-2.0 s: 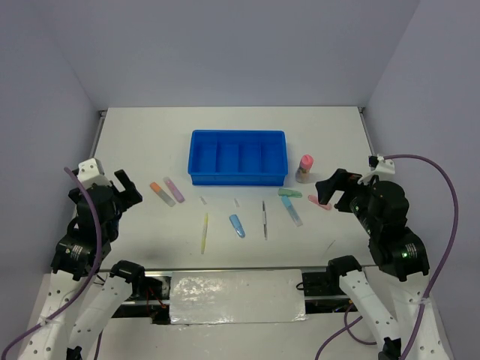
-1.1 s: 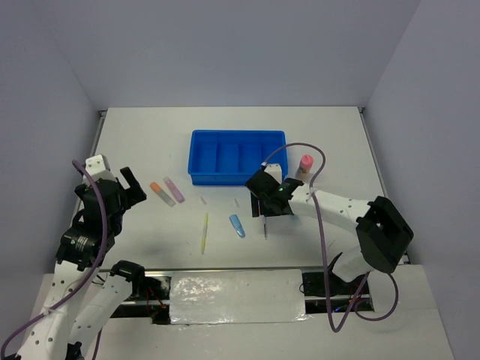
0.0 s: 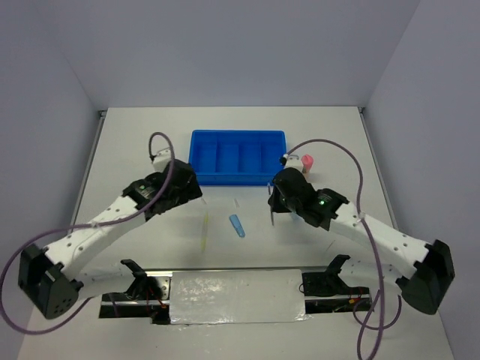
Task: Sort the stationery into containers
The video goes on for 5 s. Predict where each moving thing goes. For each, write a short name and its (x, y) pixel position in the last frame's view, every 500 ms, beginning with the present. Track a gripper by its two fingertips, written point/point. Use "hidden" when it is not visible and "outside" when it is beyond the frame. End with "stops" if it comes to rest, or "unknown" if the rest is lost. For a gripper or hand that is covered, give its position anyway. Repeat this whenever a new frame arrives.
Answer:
clear pen with dark ink: (271, 204) (282, 210) (286, 215) (285, 216) (276, 218) (252, 223) (229, 228) (227, 220) (229, 215) (228, 213) (227, 211)
clear pen cap: (203, 200) (203, 200) (203, 200) (203, 200) (206, 197) (215, 189) (224, 181) (223, 179) (223, 181) stops
robot's left gripper: (171, 198)/(195, 189) (195, 198)/(211, 190) (192, 203)/(202, 198) (197, 203)/(205, 199) (201, 202)/(201, 202) (206, 183)/(206, 183) (224, 184)/(224, 184) (222, 183)/(222, 183) (222, 185)/(222, 185) stops
robot's right gripper: (271, 201)/(271, 201) (283, 208)/(283, 208) (285, 211)/(285, 211) (285, 211)/(285, 211) (282, 214)/(282, 214) (260, 216)/(260, 216) (226, 227)/(226, 227) (227, 216)/(227, 216) (229, 213)/(229, 213) stops

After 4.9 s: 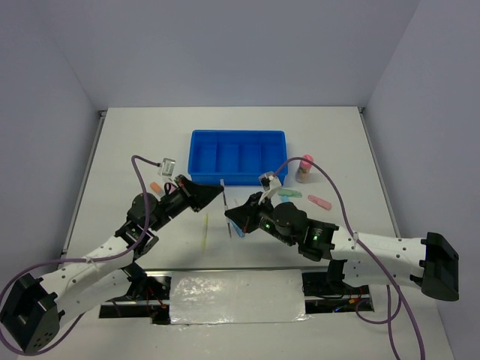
clear pen with dark ink: (227, 212) (226, 209) (225, 203) (221, 199) (221, 197) (222, 199) (222, 200) (223, 201) (220, 193) (227, 167) (261, 136)
clear pen cap: (222, 183) (222, 184) (221, 179) (217, 175) (215, 173) hidden hidden hidden hidden (229, 134) hidden
robot's left gripper: (222, 187)/(222, 187) (222, 188)/(222, 188) (221, 184)/(221, 184) (223, 186)/(225, 189) (224, 187)/(225, 188) (227, 192)/(228, 198) (218, 173)/(227, 190) (223, 177)/(225, 180) (221, 171)/(221, 171) (211, 161)/(214, 164) (123, 165)/(147, 153)
robot's right gripper: (227, 211)/(227, 211) (226, 207)/(226, 207) (225, 200)/(225, 200) (221, 195)/(221, 195) (218, 196)/(220, 194) (211, 206)/(212, 204) (213, 208)/(214, 207) (214, 209)/(215, 208) (211, 196)/(213, 195) (209, 188)/(210, 187) (259, 132)/(261, 132)

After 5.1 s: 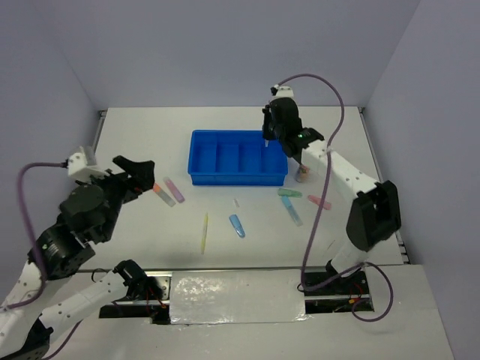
clear pen with dark ink: (268, 132) (271, 147) (279, 159) hidden hidden (279, 160) (279, 160) (279, 160) hidden (279, 160) (279, 160)
yellow pen: (204, 233) (204, 233) (204, 233) (204, 233) (203, 231) (197, 210) (176, 208) (177, 209) (189, 209) (218, 222) (225, 220)
clear pen cap: (236, 202) (236, 202) (236, 202) (236, 202) (236, 202) (236, 202) (236, 202) (236, 202) (231, 181) (246, 168) (238, 179)
robot's left gripper: (129, 172)/(153, 161) (154, 194)/(181, 191) (170, 205)/(195, 203) (190, 227)/(207, 229) (205, 228)/(206, 228) (198, 206)/(198, 206) (177, 201)/(177, 201) (179, 203)/(179, 203) (186, 203)/(186, 203) (219, 216)/(219, 216) (227, 213)/(227, 213)
robot's right gripper: (264, 128)/(266, 128) (270, 146)/(272, 146) (262, 145)/(277, 146) (245, 164)/(264, 160) (248, 184)/(267, 179) (233, 196)/(249, 191) (230, 197)/(237, 195) (232, 201)/(237, 200) (230, 192)/(230, 192) (249, 161)/(249, 161) (240, 172)/(240, 172)

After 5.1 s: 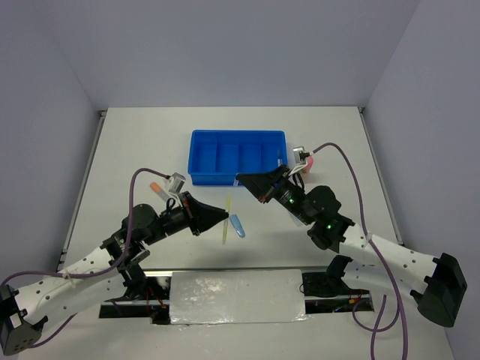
yellow pen: (227, 219) (226, 218) (224, 217) (222, 216) (221, 213) (221, 210) (224, 208) (225, 207) (224, 209) stops
clear pen cap: (236, 182) (229, 185) (227, 186) (225, 188) (223, 190) (222, 189) (225, 186) (228, 184) (227, 187) (226, 188) hidden
robot's left gripper: (227, 213)/(227, 213) (227, 213)/(227, 213) (225, 213)/(225, 213) (223, 212)/(223, 212) (221, 208)/(221, 208) (221, 207)/(221, 207) (224, 204)/(224, 204) (231, 203)/(233, 205) (228, 206)/(229, 208) stops
robot's right gripper: (238, 174)/(238, 174) (230, 181)/(230, 181) (227, 183)/(227, 183) (226, 184)/(226, 184) (224, 187)/(224, 187) (220, 188)/(221, 187) (219, 198)/(219, 197) (221, 195)/(222, 194) (216, 201)/(223, 190) (218, 193)/(222, 186) (218, 189)/(218, 189)

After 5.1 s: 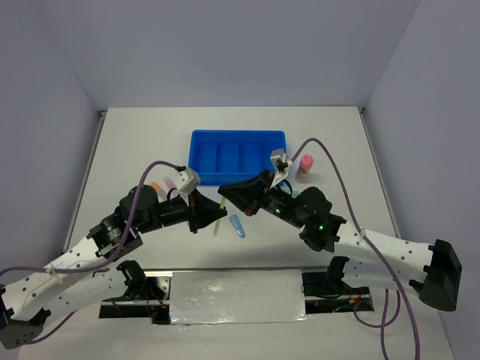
yellow pen: (221, 211) (218, 214) (223, 211) (226, 210) (227, 211) (228, 213) (226, 218) (227, 218) (251, 181) hidden (271, 160)
clear pen cap: hidden hidden (227, 191) (227, 192) (228, 192) (229, 193) (227, 200) (228, 200) hidden hidden (269, 149)
robot's left gripper: (225, 207)/(226, 210) (220, 212)/(222, 214) (229, 207)/(231, 210) (231, 208)/(232, 211) (232, 209)/(233, 211) (233, 210)/(234, 212) (228, 219)/(229, 221) (231, 216)/(232, 218) (212, 189)/(232, 200) (174, 196)/(200, 200) (150, 197)/(178, 199)
robot's right gripper: (218, 190)/(218, 189) (217, 195)/(217, 194) (219, 200)/(229, 188) (223, 197)/(227, 191) (222, 199)/(228, 191) (224, 193)/(226, 190) (219, 204)/(219, 204) (220, 207)/(221, 206) (247, 162)/(249, 161) (273, 130)/(275, 130) (263, 131)/(281, 129)

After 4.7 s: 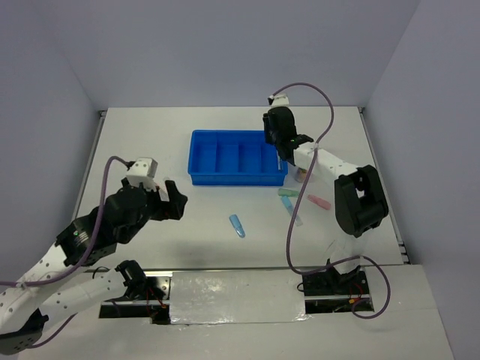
blue correction tape: (237, 226) (237, 226) (237, 226) (237, 226) (237, 226) (234, 218) (247, 144) (246, 159) (246, 164) stops
robot's left gripper: (159, 194)/(186, 197) (149, 197)/(177, 198) (140, 197)/(169, 196) (133, 196)/(162, 192) (136, 196)/(164, 192) (137, 196)/(165, 192) (138, 195)/(167, 191) (138, 195)/(167, 192) (142, 195)/(171, 193) (146, 194)/(174, 193) (146, 194)/(174, 193)
robot's right gripper: (269, 132)/(277, 131) (267, 132)/(285, 130) (282, 178)/(300, 176) (243, 228)/(262, 217) (231, 229)/(242, 222) (230, 211)/(235, 209) (246, 138)/(251, 138) (241, 151)/(259, 148) (303, 165)/(327, 170) (320, 190)/(340, 206) (332, 190)/(335, 213)

